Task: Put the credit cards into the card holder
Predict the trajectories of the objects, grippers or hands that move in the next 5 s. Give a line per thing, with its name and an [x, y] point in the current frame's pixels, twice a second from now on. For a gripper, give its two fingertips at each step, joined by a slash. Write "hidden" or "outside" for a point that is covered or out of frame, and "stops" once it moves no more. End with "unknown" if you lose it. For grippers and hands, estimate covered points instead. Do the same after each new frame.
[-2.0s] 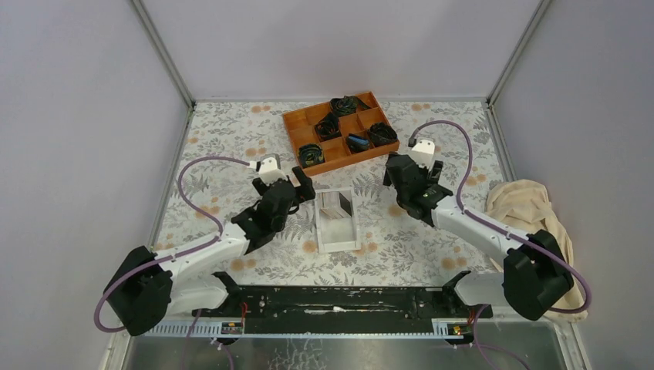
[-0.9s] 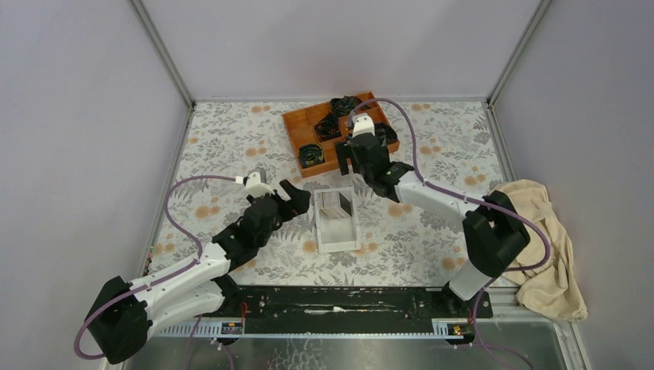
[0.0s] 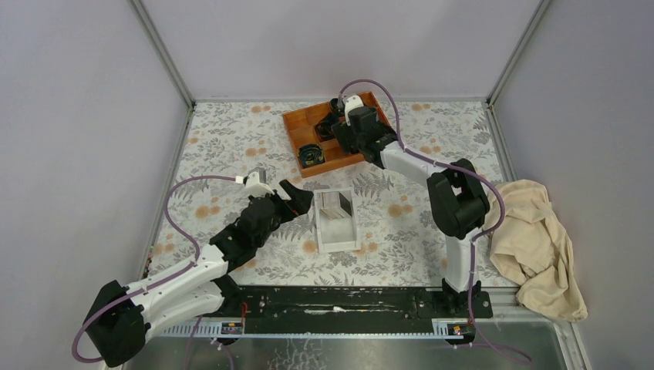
black card holder: hidden hidden hidden hidden [362, 141] [365, 155] [374, 166] [379, 176] [364, 186] [359, 189] [352, 188]
white plastic card box: [336, 219] [336, 219] [336, 219] [336, 219] [336, 219] [340, 214] [350, 201] [357, 188] [356, 181] stops
black credit card: [345, 203] [345, 203] [345, 203] [345, 203] [345, 203] [345, 203] hidden hidden hidden [354, 168] [354, 167]
robot's left gripper: [291, 201]/[311, 193] [290, 200]/[311, 193] [291, 200]/[311, 193] [294, 212]/[312, 205] [301, 224]/[302, 224] [319, 233]/[319, 233] [344, 223]/[344, 223] [340, 206]/[340, 206] [335, 191]/[335, 191] [329, 181]/[329, 181] [323, 176]/[325, 176]
robot's right gripper: [347, 141]/[371, 129] [348, 143]/[365, 134] [356, 139]/[358, 138] [361, 127]/[363, 125] [359, 138]/[362, 136] [366, 159]/[369, 159] [380, 168]/[383, 167] [381, 173]/[384, 172] [366, 186]/[368, 186] [362, 189]/[365, 188] [357, 189]/[360, 188]

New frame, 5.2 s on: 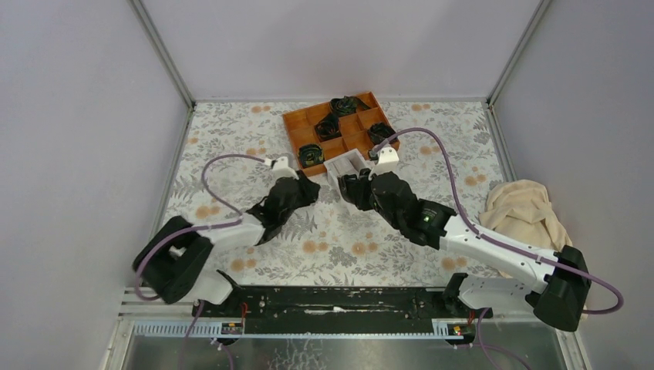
black card holder: [348, 188] [334, 198] [329, 195] [325, 194] [321, 193] [314, 191] [305, 192] [305, 195] [308, 198] stops
robot's left gripper: [312, 186]/[318, 185] [312, 206]/[321, 202] [312, 209]/[321, 206] [312, 203]/[319, 199] [311, 199]/[316, 196] [302, 192]/[305, 190] [296, 186]/[297, 186] [298, 189]/[298, 189] [304, 193]/[304, 193] stops
robot's right gripper: [351, 187]/[354, 186] [342, 198]/[344, 198] [338, 194]/[340, 194] [335, 193]/[336, 194] [330, 192]/[331, 193] [323, 191]/[323, 191] [314, 192]/[314, 193] [309, 199]/[315, 201] [321, 210]/[332, 208] [311, 209]/[325, 203] [305, 208]/[320, 202]

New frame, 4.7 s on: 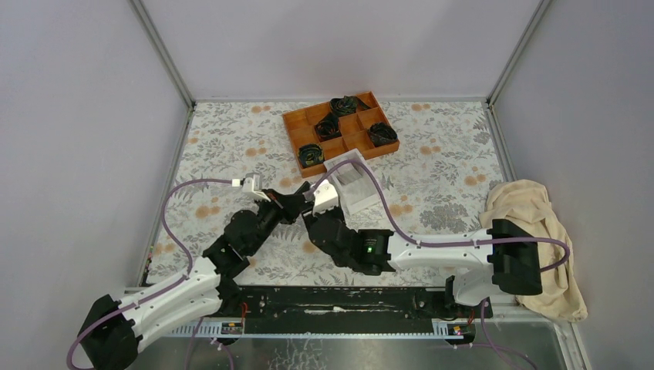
black card holder: [309, 199] [309, 200] [309, 200] [311, 201] [313, 207] [314, 213] [323, 221] stops
robot's left gripper: [307, 195]/[307, 195] [306, 197]/[306, 197] [307, 198]/[307, 198] [307, 198]/[307, 198] [305, 197]/[305, 197] [298, 206]/[304, 205] [288, 218]/[302, 216] [291, 217]/[305, 215] [294, 220]/[305, 218] [302, 204]/[314, 202] [315, 189]/[326, 187]
robot's right gripper: [308, 209]/[322, 203] [307, 207]/[319, 201] [310, 204]/[316, 202] [314, 201]/[314, 201] [341, 188]/[341, 188] [341, 199]/[341, 199] [341, 219]/[341, 219] [338, 220]/[350, 216] [340, 179]/[360, 175] [346, 157]/[363, 153] [339, 158]/[355, 155]

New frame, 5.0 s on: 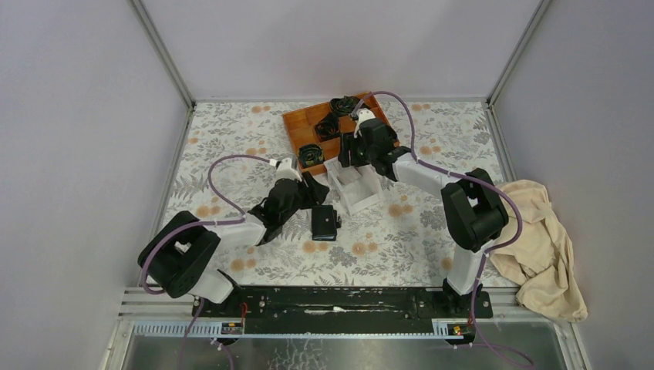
black credit card: [355, 167] [355, 167] [355, 167] [355, 167] [355, 167] [355, 167] [355, 168] [354, 169] [353, 170] [354, 170] [354, 180]
robot's left gripper: [316, 189]/[327, 187] [324, 190]/[333, 188] [328, 191]/[336, 190] [330, 191]/[338, 189] [330, 190]/[339, 189] [330, 185]/[338, 184] [328, 188]/[336, 187] [327, 189]/[335, 187] [326, 189]/[334, 188] [325, 190]/[334, 189] [320, 186]/[331, 184]
robot's right gripper: [340, 158]/[355, 155] [341, 162]/[355, 160] [342, 162]/[350, 161] [344, 161]/[348, 161] [350, 161]/[351, 161] [351, 160]/[353, 160] [351, 164]/[352, 164] [351, 164]/[352, 164] [350, 164]/[351, 164] [352, 164]/[352, 164] [356, 158]/[356, 158]

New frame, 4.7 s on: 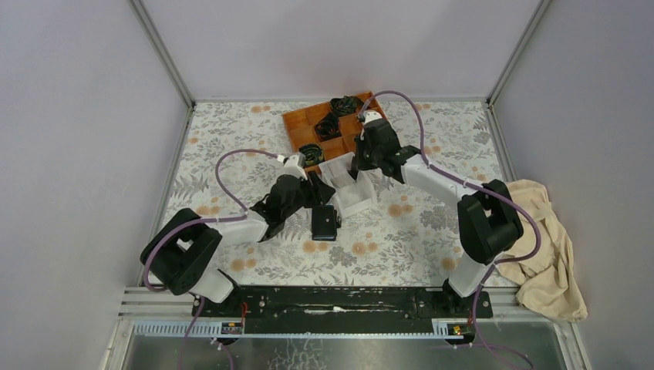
black credit card: [354, 169] [354, 190] [355, 211] [350, 226] [346, 231] [342, 233] [337, 233] [330, 230] stops
robot's left gripper: [324, 189]/[333, 188] [316, 187]/[328, 187] [328, 206]/[337, 211] [337, 218]/[342, 227] [338, 224]/[343, 233] [344, 233]/[345, 237] [340, 234]/[340, 234] [333, 223]/[333, 223] [331, 220]/[331, 220] stops
robot's right gripper: [355, 161]/[355, 161] [361, 161]/[361, 161] [359, 201]/[359, 201] [353, 217]/[353, 217] [348, 220]/[348, 220] [346, 223]/[346, 223] [346, 222]/[354, 218] [344, 227]/[353, 223] [333, 226]/[341, 223] [331, 225]/[334, 224] [330, 225]/[330, 225]

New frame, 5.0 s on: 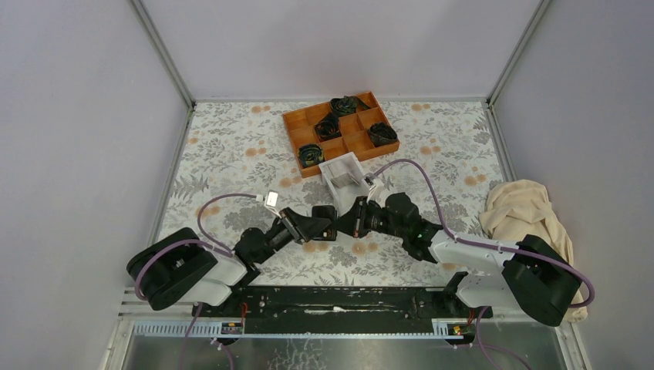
white plastic card box: [347, 184] [347, 184] [347, 184] [349, 183] [357, 181] stops
black credit card: [326, 227] [328, 214] [323, 200] [324, 191] [337, 188] [332, 191] [330, 203] [334, 213] [338, 216] stops
robot's left gripper: [326, 218]/[329, 218] [307, 208]/[313, 207] [300, 220]/[306, 219] [299, 221]/[306, 220] [298, 224]/[305, 223] [299, 225]/[306, 224] [299, 225]/[306, 224] [300, 226]/[307, 225] [302, 225]/[309, 223] stops
robot's right gripper: [330, 225]/[330, 225] [334, 217]/[334, 217] [327, 204]/[327, 204] [329, 195]/[329, 195] [343, 189]/[343, 189] [339, 187]/[339, 187] [332, 210]/[332, 210] [337, 214]/[337, 214] [343, 218]/[343, 218] stops

